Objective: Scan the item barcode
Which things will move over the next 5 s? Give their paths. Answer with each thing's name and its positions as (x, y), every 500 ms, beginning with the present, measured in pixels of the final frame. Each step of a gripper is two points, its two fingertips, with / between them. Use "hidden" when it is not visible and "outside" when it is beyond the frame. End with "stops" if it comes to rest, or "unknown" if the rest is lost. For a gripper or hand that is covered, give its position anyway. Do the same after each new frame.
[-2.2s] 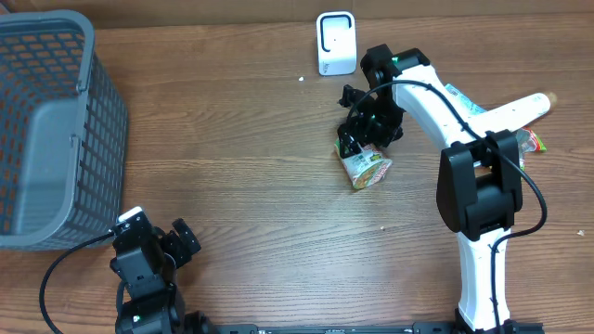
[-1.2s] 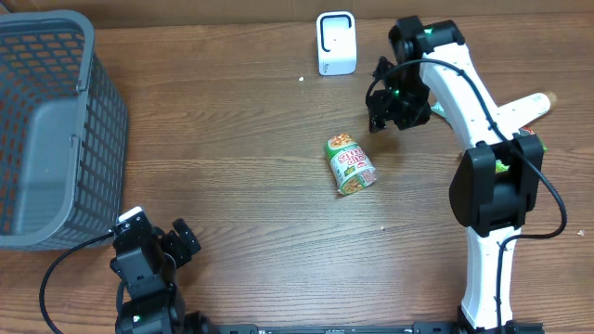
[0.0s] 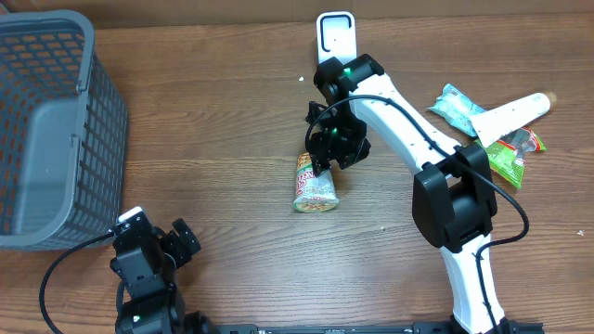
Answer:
green and white instant noodle cup: (316, 184) (313, 187) (304, 193) (305, 189) (305, 190) (297, 198) (291, 205) (332, 172) (355, 145) (362, 149) (366, 148)
robot's right gripper: (318, 176)/(341, 168) (294, 169)/(321, 164) (272, 182)/(301, 175) (309, 169)/(341, 159) (313, 187)/(332, 185) (302, 189)/(320, 189) (279, 207)/(299, 205) (306, 180)/(332, 171) (345, 140)/(375, 132) (342, 150)/(377, 139) (337, 124)/(380, 115)

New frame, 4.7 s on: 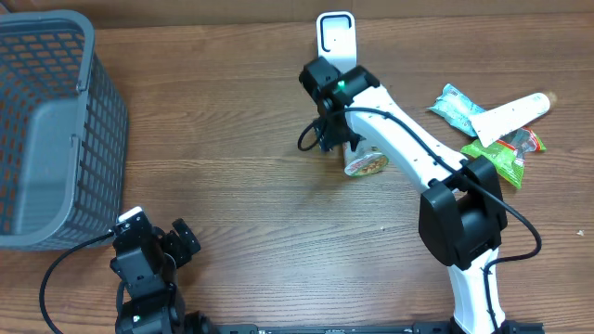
green and white instant noodle cup: (364, 149) (367, 147) (367, 146) (365, 148) (365, 141) (368, 127) hidden hidden (346, 5) stops
robot's right gripper: (334, 139)/(371, 128) (361, 116)/(404, 113) (370, 141)/(401, 141) (357, 155)/(384, 155) (355, 160)/(374, 160) (368, 106)/(395, 98) (355, 42)/(380, 17) (369, 6)/outside (368, 22)/outside (370, 31)/(374, 3) (370, 26)/outside

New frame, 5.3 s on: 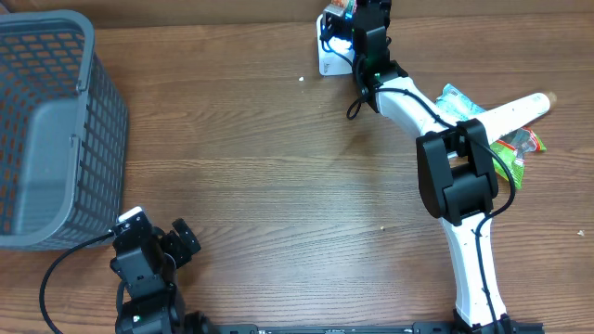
green and white instant noodle cup: (345, 4) (344, 8) (415, 27) (493, 206) (507, 252) (507, 257) stops
robot's right gripper: (373, 15)/outside (360, 41)/(371, 9) (410, 74)/(454, 59) (508, 104)/(543, 122) (498, 90)/(533, 111) (507, 85)/(545, 105) (510, 125)/(556, 142) (509, 154)/(562, 168) (497, 182)/(550, 202) (517, 171)/(576, 193) (465, 137)/(525, 128)

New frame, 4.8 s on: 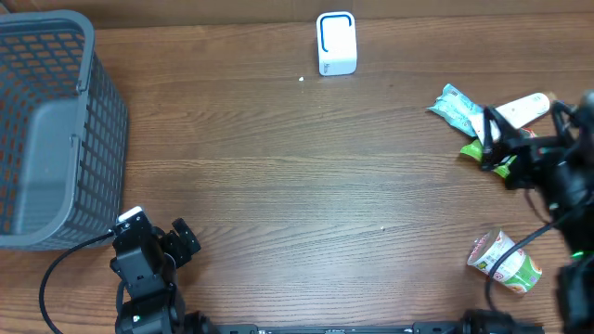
robot's left gripper: (134, 250)/(177, 225) (134, 250)/(177, 225) (134, 250)/(177, 225) (134, 250)/(177, 225) (137, 248)/(180, 225) (134, 242)/(180, 221) (125, 205)/(172, 184) (133, 211)/(180, 192) stops
robot's right gripper: (485, 109)/(550, 103) (451, 169)/(506, 162) (444, 186)/(494, 183) (439, 189)/(488, 184) stops

